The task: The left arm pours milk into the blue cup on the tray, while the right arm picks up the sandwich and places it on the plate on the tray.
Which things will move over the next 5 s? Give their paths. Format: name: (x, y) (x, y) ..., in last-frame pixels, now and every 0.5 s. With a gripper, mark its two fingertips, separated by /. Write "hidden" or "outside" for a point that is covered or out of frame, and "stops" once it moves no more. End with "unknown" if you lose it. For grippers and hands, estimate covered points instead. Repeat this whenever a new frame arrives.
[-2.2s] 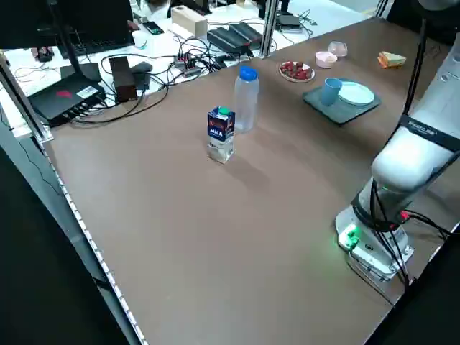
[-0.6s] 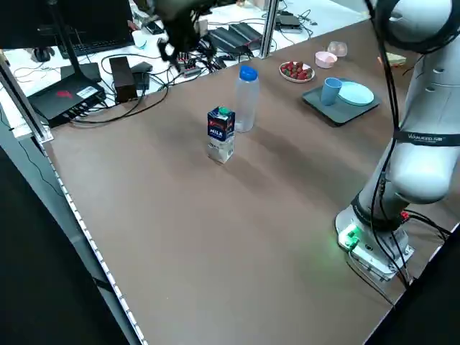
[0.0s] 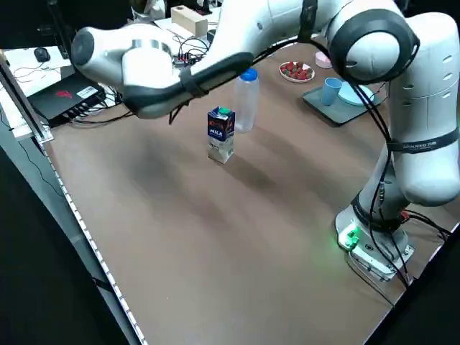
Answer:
robot's left gripper: (187, 103)/(161, 103) (196, 118)/(173, 117) (198, 132)/(176, 128) (210, 144)/(189, 133) (222, 150)/(203, 138) (222, 141)/(202, 127) (218, 135)/(199, 122) (222, 146)/(202, 133) (230, 147)/(211, 135) (232, 147)/(212, 136) (228, 137)/(215, 130)
robot's right gripper: (402, 36)/(395, 35) (396, 53)/(393, 51) (396, 59)/(396, 59) (395, 60)/(395, 60) (393, 52)/(393, 51) (382, 45)/(381, 44) (369, 57)/(368, 57) (362, 74)/(360, 74) (360, 79)/(358, 79) (361, 73)/(356, 73) (372, 35)/(364, 33)

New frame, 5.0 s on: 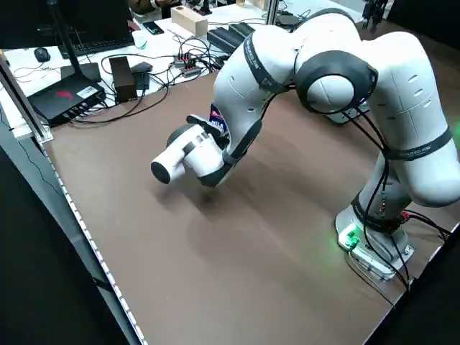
blue and white milk carton: (221, 129) (221, 100) (226, 71) (259, 50) (287, 38) (302, 49) (317, 61) (325, 69) (321, 70) (319, 70) (299, 57)
robot's left gripper: (228, 137)/(215, 130) (226, 122)/(215, 117) (226, 90)/(216, 83) (254, 60)/(245, 55) (292, 49)/(282, 45) (311, 64)/(301, 60) (320, 73)/(312, 69) (323, 80)/(316, 76) (319, 80)/(312, 76) (318, 80)/(311, 76) (306, 71)/(298, 68)
robot's right gripper: (372, 35)/(364, 33) outside outside outside outside outside outside outside stops

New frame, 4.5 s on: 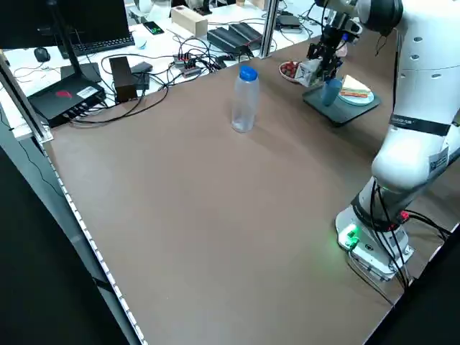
blue and white milk carton: (318, 70) (298, 56) (277, 42) (243, 60) hidden hidden hidden hidden hidden (204, 138) (205, 138)
robot's left gripper: (318, 80)/(310, 76) (305, 69)/(296, 66) (281, 51)/(272, 50) (246, 67)/(238, 64) (222, 111)/(216, 104) (222, 133)/(215, 126) (222, 136)/(214, 129) (223, 141)/(211, 131) (217, 151)/(200, 138) (199, 156)/(181, 143) (179, 129)/(160, 116)

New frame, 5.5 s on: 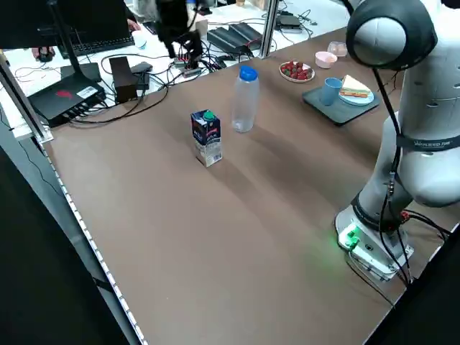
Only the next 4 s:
robot's left gripper: (196, 67)/(175, 57) (233, 51)/(209, 46) (263, 42)/(238, 38) (282, 33)/(257, 27) (293, 26)/(270, 23) (291, 23)/(270, 22) (277, 25)/(257, 26) (278, 22)/(259, 25) (287, 15)/(268, 20)

